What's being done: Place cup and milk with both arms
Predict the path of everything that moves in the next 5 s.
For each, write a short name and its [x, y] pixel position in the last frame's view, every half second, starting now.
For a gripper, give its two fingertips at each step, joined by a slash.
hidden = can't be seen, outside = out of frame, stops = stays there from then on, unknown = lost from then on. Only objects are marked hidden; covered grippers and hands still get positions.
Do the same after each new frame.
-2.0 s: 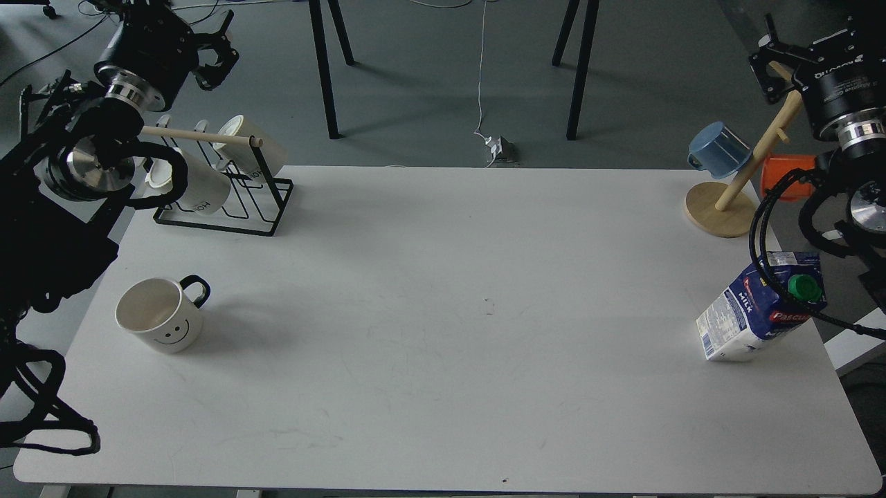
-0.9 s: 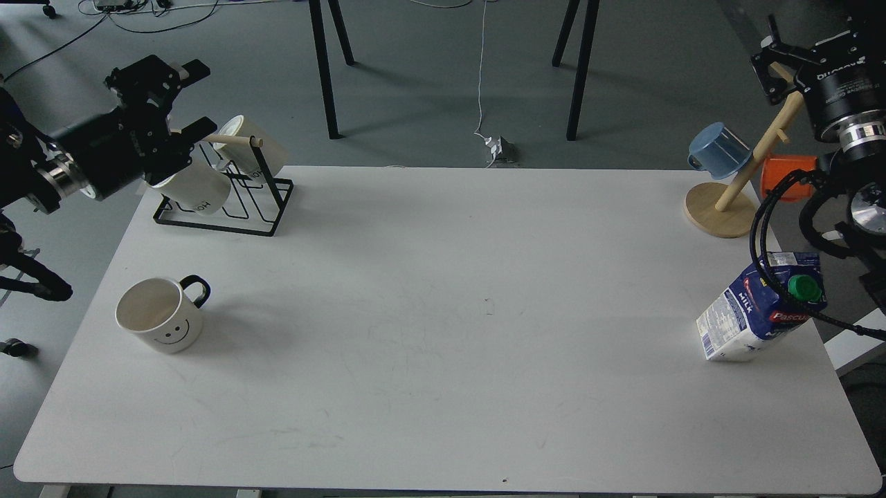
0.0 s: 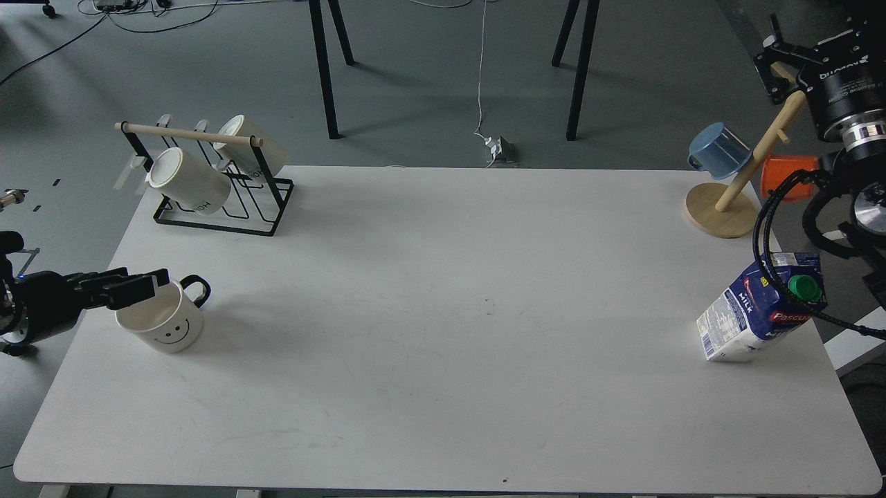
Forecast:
white smiley mug with black handle: [162, 314] [162, 314] [162, 317] [224, 279] [325, 281] [449, 318] [489, 331] [484, 335] [480, 342] stops
robot's left gripper: [157, 280]/[118, 278] [134, 295]/[97, 292] [132, 306]/[122, 304] [159, 265]/[157, 265] [305, 251]/[303, 249] [465, 292]/[464, 289] [478, 299]/[471, 291] [477, 299]/[466, 287] [492, 192]/[458, 182] outside/[323, 18] outside
robot's right gripper: outside/[777, 18] outside/[777, 18] outside/[774, 20] outside/[777, 19] outside/[803, 17] outside/[839, 13] outside/[837, 16] outside/[835, 17] outside/[855, 20] outside outside

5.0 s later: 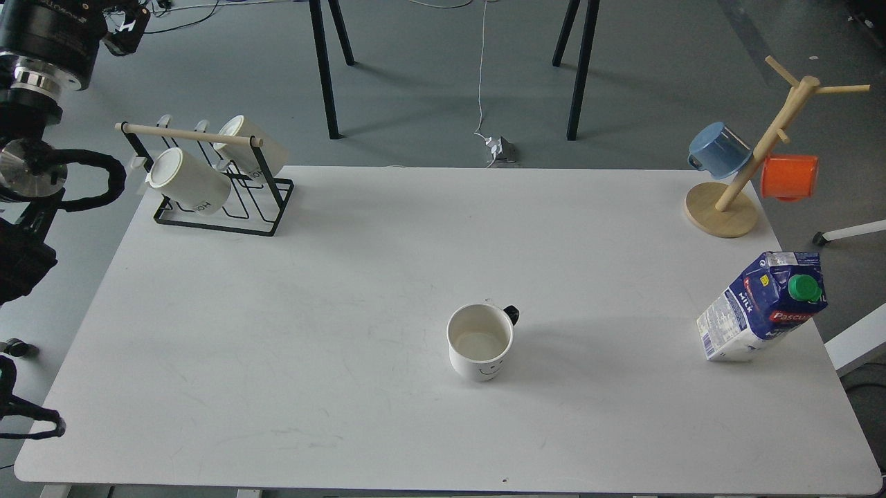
blue and white milk carton with green cap: [760, 307] [760, 307] [760, 307] [760, 307] [760, 307] [760, 307] [752, 300] [699, 264] [581, 263] [558, 293] [550, 299]
robot's right gripper: outside outside [846, 361]/[777, 382] [809, 345]/[741, 362] [807, 330]/[737, 342] [803, 316]/[733, 324] [780, 305]/[742, 311] [726, 267]/[688, 276] [604, 261]/[569, 273] [575, 292]/[541, 306] [562, 301]/[524, 317]

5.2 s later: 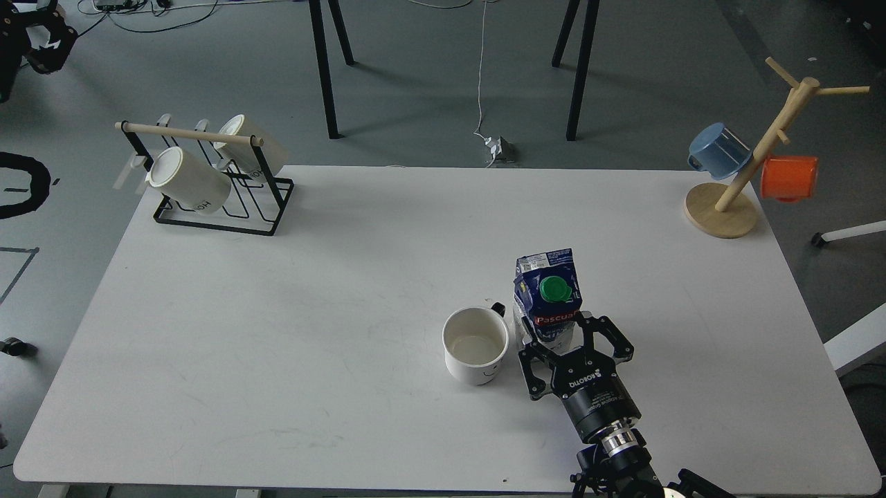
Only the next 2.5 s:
robot's left gripper: outside outside outside outside outside outside/[156, 23]
robot's right gripper: [567, 302]/[522, 321] [575, 306]/[519, 329] [579, 326]/[521, 349] [653, 346]/[592, 371] outside/[806, 235] outside

